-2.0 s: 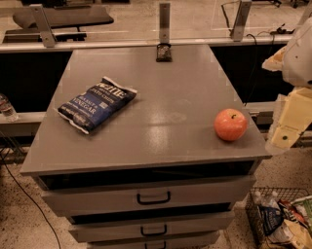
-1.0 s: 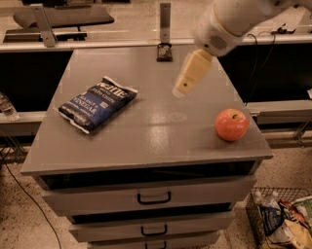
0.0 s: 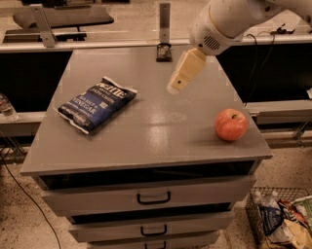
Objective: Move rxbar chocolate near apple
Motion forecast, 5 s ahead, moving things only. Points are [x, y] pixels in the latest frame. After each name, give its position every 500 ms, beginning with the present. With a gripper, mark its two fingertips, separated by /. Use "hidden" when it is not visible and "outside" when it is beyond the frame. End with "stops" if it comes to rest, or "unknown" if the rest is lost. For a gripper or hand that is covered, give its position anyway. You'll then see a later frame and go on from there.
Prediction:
black rxbar chocolate bar: [164, 53] [164, 53] [164, 53] [164, 53] [164, 53] [164, 53] [164, 53] [161, 53] [157, 53] [157, 50] [156, 48]
robot gripper with yellow fingers: [172, 90]/[190, 31] [147, 82]/[168, 35] [136, 70]/[160, 35] [138, 60]/[164, 34] [139, 55]/[165, 33] [139, 52]/[165, 34] [142, 54]/[166, 37] [148, 55]/[164, 43] [153, 57]/[161, 49] [155, 51]/[160, 47] [154, 46]/[158, 44]

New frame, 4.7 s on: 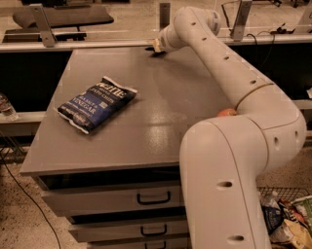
black rxbar chocolate bar: [157, 49] [155, 47] [154, 50] [161, 56] [164, 57] [189, 63] [213, 69] [216, 77] [216, 84] [216, 90] [218, 95]
robot gripper with yellow fingers: [155, 50]/[159, 47] [153, 44]/[158, 42] [153, 44]/[158, 42] [161, 51]/[165, 49] [166, 53]/[170, 51] [194, 57]/[196, 54] [218, 62]/[220, 59] [217, 75]/[219, 72] [216, 83]/[219, 80] [215, 90]/[218, 86] [216, 91]/[219, 87]

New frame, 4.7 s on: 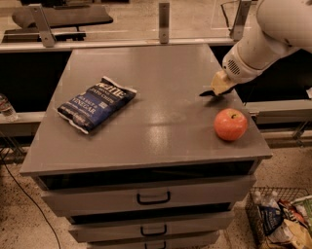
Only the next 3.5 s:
black rxbar chocolate bar: [216, 92] [219, 96] [219, 100] [217, 103] [213, 116] stops
robot gripper with yellow fingers: [215, 92]/[218, 88] [217, 91]/[219, 87] [215, 92]/[219, 88] [211, 95]/[218, 89] [199, 98]/[220, 88] [186, 101]/[221, 77] [200, 94]/[243, 63] [232, 80]/[280, 46]

